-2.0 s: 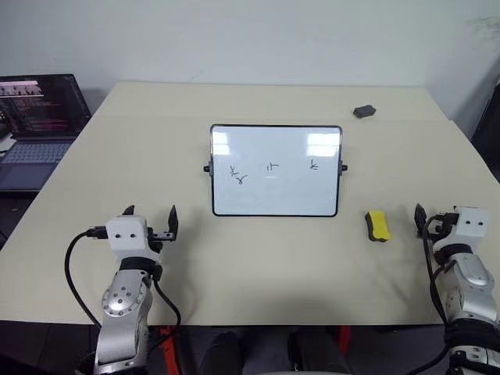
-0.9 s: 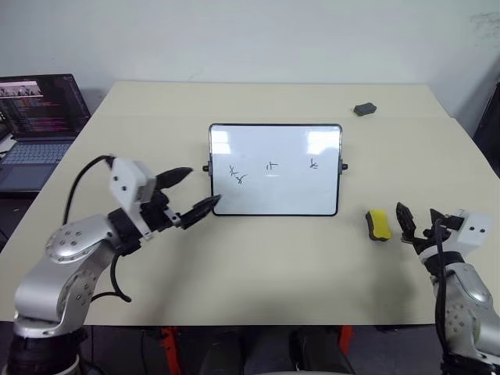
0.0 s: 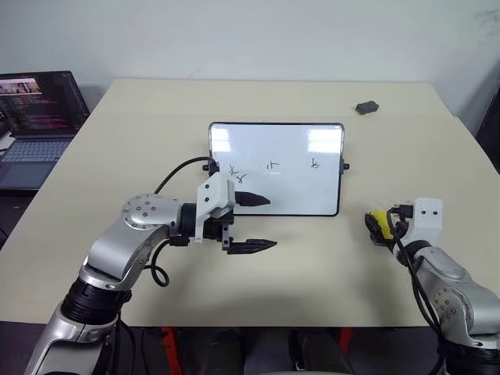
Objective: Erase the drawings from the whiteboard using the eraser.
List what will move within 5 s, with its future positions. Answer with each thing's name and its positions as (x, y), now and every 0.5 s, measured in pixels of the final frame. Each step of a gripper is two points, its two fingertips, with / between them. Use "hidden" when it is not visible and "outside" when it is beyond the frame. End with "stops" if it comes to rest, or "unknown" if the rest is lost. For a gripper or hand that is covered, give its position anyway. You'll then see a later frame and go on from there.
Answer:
yellow and black eraser: (377, 225) (377, 225) (380, 224) (383, 223) (343, 181) (340, 152) (315, 156) (308, 185) (319, 159) (316, 186) (323, 162)
left gripper: (271, 202)/(277, 243) (272, 205)/(278, 245) (272, 204)/(278, 245) (270, 204)/(278, 244) (263, 184)/(277, 218) (260, 176)/(277, 208) stops
right gripper: (366, 214)/(398, 211) (359, 215)/(392, 212) (364, 212)/(390, 209) (370, 212)/(388, 209) (329, 173)/(348, 167) (327, 144)/(345, 140) (302, 148)/(320, 145) (295, 178)/(312, 173) (306, 151)/(324, 147) (304, 179)/(322, 175) (312, 155)/(330, 153)

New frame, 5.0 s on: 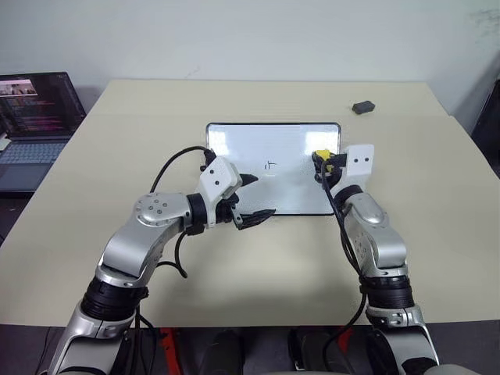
yellow and black eraser: (323, 162) (319, 176) (320, 197) (316, 203) (302, 196) (278, 151) (264, 173) (272, 168) (270, 180) (280, 158) (291, 163)
left gripper: (259, 179)/(277, 210) (257, 180)/(276, 211) (235, 181)/(259, 206) (219, 183)/(246, 204) (210, 183)/(239, 204) (209, 171)/(237, 194) (220, 170)/(245, 195) (221, 171)/(247, 196) (224, 172)/(249, 197) (227, 174)/(252, 199) (227, 176)/(252, 201)
right gripper: (312, 155)/(330, 153) (309, 169)/(327, 166) (306, 192)/(324, 187) (300, 199)/(317, 192) (286, 193)/(302, 184) (264, 147)/(280, 140) (251, 170)/(265, 161) (260, 165)/(274, 157) (257, 177)/(271, 168) (268, 154)/(283, 146) (278, 159)/(294, 151)

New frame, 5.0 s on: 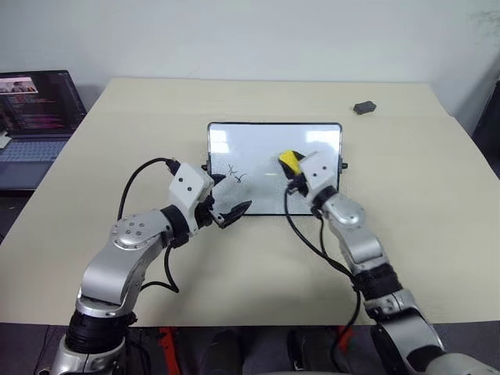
yellow and black eraser: (291, 163) (300, 196) (293, 208) (258, 145) (246, 137) (240, 144) (232, 157) (239, 154) (247, 158) (268, 180) (305, 219)
left gripper: (227, 176)/(252, 201) (204, 176)/(233, 195) (190, 182)/(220, 201) (180, 184)/(210, 202) (183, 182)/(213, 200) (185, 182)/(215, 201) (187, 183)/(217, 202) (189, 182)/(219, 202) (196, 182)/(224, 202) (213, 182)/(238, 206) (246, 187)/(265, 219)
right gripper: (278, 159)/(294, 151) (283, 191)/(299, 183) (276, 206)/(290, 195) (245, 145)/(257, 133) (233, 138)/(244, 124) (227, 144)/(238, 131) (221, 158)/(231, 145) (229, 156)/(239, 143) (236, 160)/(246, 146) (254, 181)/(266, 168) (289, 220)/(301, 207)

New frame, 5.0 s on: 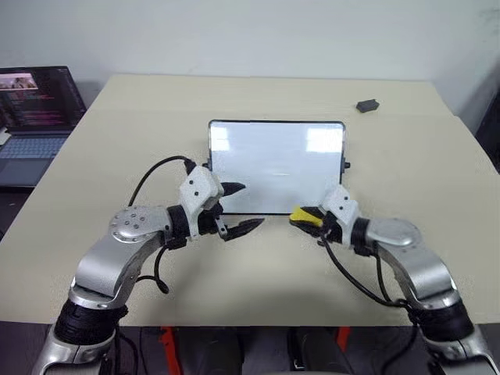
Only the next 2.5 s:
yellow and black eraser: (305, 219) (337, 219) (369, 219) (374, 218) stops
left gripper: (246, 187)/(265, 219) (272, 195)/(285, 230) (297, 203)/(306, 241) (301, 201)/(310, 240) (256, 196)/(275, 225) (192, 191)/(223, 206)
right gripper: (289, 220)/(301, 207) (323, 216)/(337, 207) (357, 212)/(373, 206) (360, 205)/(383, 200) (348, 210)/(380, 202) (338, 224)/(371, 213)

